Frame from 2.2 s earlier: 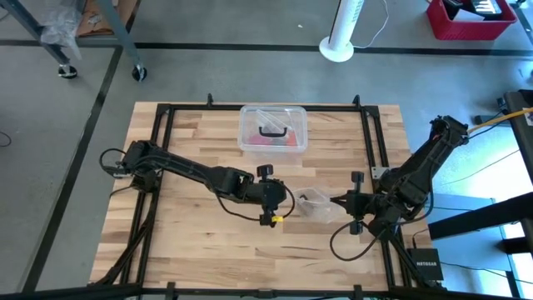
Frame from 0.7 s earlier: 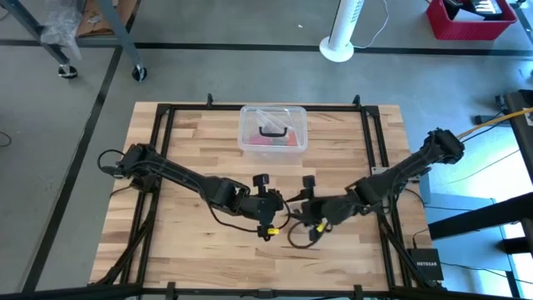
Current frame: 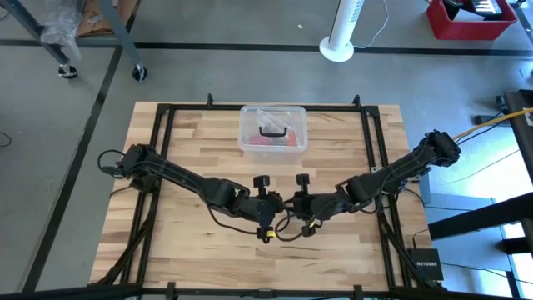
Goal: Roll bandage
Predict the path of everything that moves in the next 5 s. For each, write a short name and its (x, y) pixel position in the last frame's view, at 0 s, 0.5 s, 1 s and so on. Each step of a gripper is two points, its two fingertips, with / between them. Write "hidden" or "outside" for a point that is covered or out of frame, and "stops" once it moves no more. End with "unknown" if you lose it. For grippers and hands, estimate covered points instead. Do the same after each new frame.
clear plastic bag with bandage roll: (293, 210) (293, 210) (295, 210) (296, 209) (297, 209) (299, 209) (300, 208) (302, 208) (305, 208) stops
robot's left gripper: (281, 207)/(281, 207) (281, 208)/(281, 208) (282, 207)/(282, 208) (290, 197)/(291, 204) (294, 201)/(294, 206) (292, 199)/(292, 199) (285, 195)/(285, 195) (297, 200)/(298, 205) (304, 199)/(305, 209) (306, 203)/(306, 206) (306, 203)/(306, 203)
robot's right gripper: (282, 206)/(282, 203) (288, 207)/(287, 204) (296, 205)/(296, 203) (297, 205)/(297, 203) (296, 204)/(296, 202) (297, 204)/(297, 202) (307, 203)/(307, 201) (310, 202)/(310, 200) (309, 204)/(309, 202) stops

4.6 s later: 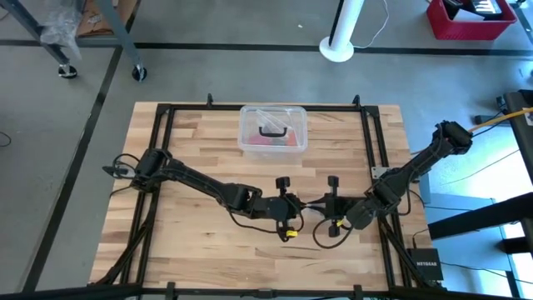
clear plastic bag with bandage roll: (309, 208) (309, 207) (310, 207) (310, 207) (310, 207) (311, 209) (312, 209) (314, 208) (316, 206) (318, 202) (315, 209)
robot's left gripper: (306, 204)/(306, 205) (305, 203)/(305, 203) (305, 204)/(305, 204) (305, 204)/(305, 204) (305, 202)/(305, 202) (300, 201)/(300, 201) (313, 203)/(313, 210) (315, 203)/(315, 207) (312, 197)/(312, 197) (300, 192)/(300, 192) (298, 196)/(298, 196)
robot's right gripper: (308, 206)/(308, 204) (309, 209)/(309, 201) (308, 208)/(308, 199) (306, 206)/(306, 204) (311, 205)/(311, 203) (320, 205)/(320, 204) (318, 206)/(318, 203) (318, 206)/(318, 203) (320, 203)/(320, 201) (337, 200)/(337, 198) (349, 203)/(349, 199)

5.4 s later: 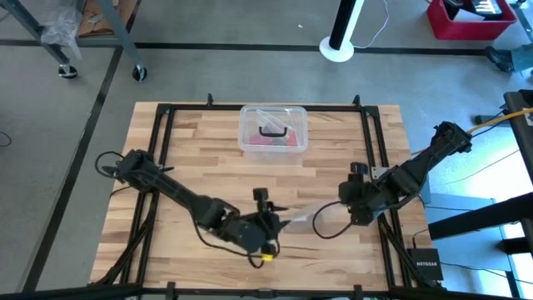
clear plastic bag with bandage roll: (313, 215) (311, 216) (334, 249) stops
clear lid with black handle: (272, 128) (272, 128) (272, 128) (272, 128) (272, 128) (272, 128) (276, 128) (280, 128) (284, 128) (286, 126) (290, 130)
robot's left gripper: (290, 207)/(292, 216) (253, 154)/(259, 164) (227, 122)/(235, 128) (233, 126)/(240, 130) (238, 128)/(244, 132) (241, 129)/(246, 133) (241, 128)/(246, 132) (245, 127)/(250, 132) (248, 127)/(253, 132) (248, 127)/(253, 132) (250, 131)/(254, 136)
robot's right gripper: (342, 203)/(343, 189) (324, 168)/(329, 153) (312, 131)/(319, 123) (306, 131)/(311, 126) (301, 131)/(306, 127) (301, 131)/(305, 128) (303, 130)/(306, 127) (304, 132)/(308, 128) (304, 135)/(307, 129) (306, 131)/(310, 125) (309, 136)/(314, 132)

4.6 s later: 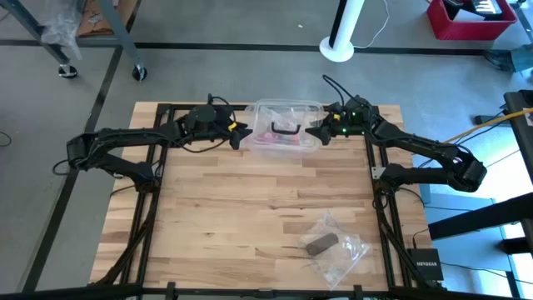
clear plastic storage box: (279, 130) (282, 130) (283, 130) (284, 129) (292, 119) stops
clear lid with black handle: (286, 125) (291, 131) (294, 136) (297, 136) (302, 130) (287, 145) (268, 166) (248, 187) stops
robot's left gripper: (248, 127)/(253, 132) (251, 132)/(255, 138) (251, 134)/(256, 140) (251, 136)/(256, 142) (254, 139)/(258, 146) (249, 144)/(251, 152) (226, 135)/(226, 145) (232, 141)/(233, 150) (232, 145)/(233, 155) (241, 151)/(243, 160) (258, 165)/(260, 174)
robot's right gripper: (306, 129)/(310, 124) (310, 138)/(315, 134) (314, 141)/(320, 136) (319, 143)/(323, 140) (325, 141)/(325, 140) (316, 157)/(316, 155) (286, 175)/(286, 172) (273, 183)/(273, 180) (283, 193)/(280, 177) (329, 226)/(324, 209) (362, 248)/(360, 230)

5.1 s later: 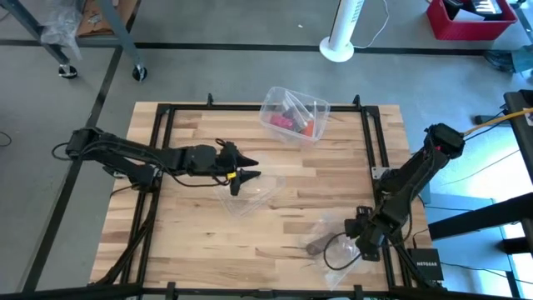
clear plastic bag with bandage roll: (335, 249) (328, 251) (319, 250) (300, 177) (281, 104) (281, 110) (283, 113) (286, 114) stops
robot's left gripper: (259, 165)/(261, 174) (259, 168)/(261, 177) (261, 178)/(260, 189) (257, 156)/(258, 168) (231, 127)/(235, 138) (231, 128)/(236, 140) (231, 128)/(236, 139) (231, 129)/(236, 140) (231, 131)/(236, 142) (231, 136)/(235, 148) (240, 139)/(244, 151)
robot's right gripper: (360, 249)/(359, 232) (352, 254)/(352, 248) (333, 261)/(333, 261) (300, 176)/(300, 176) (288, 103)/(288, 103) (289, 101)/(289, 101) (292, 117)/(292, 117) (299, 120)/(302, 117) (294, 112)/(299, 104) (295, 111)/(300, 103) (294, 125)/(298, 118)

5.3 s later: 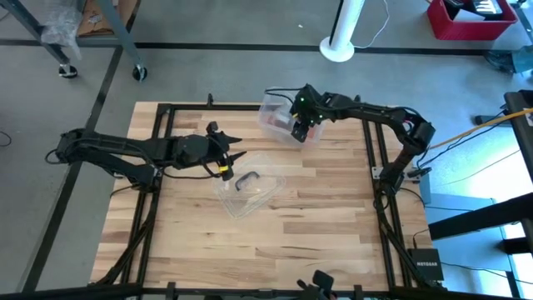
robot's left gripper: (242, 141)/(246, 152) (243, 135)/(246, 147) (242, 135)/(246, 147) (245, 137)/(249, 148) (245, 137)/(249, 148) (244, 138)/(248, 149) (233, 144)/(237, 154) (222, 162)/(228, 170) (222, 168)/(226, 174) (227, 171)/(227, 172) (227, 169)/(227, 169)
robot's right gripper: (293, 128)/(297, 121) (301, 109)/(306, 101) (278, 114)/(281, 106) (286, 120)/(290, 113) (284, 118)/(288, 111) (291, 128)/(295, 118) (297, 145)/(300, 130) (300, 140)/(302, 125) (305, 158)/(306, 143) (303, 168)/(305, 154) (303, 169)/(306, 156)

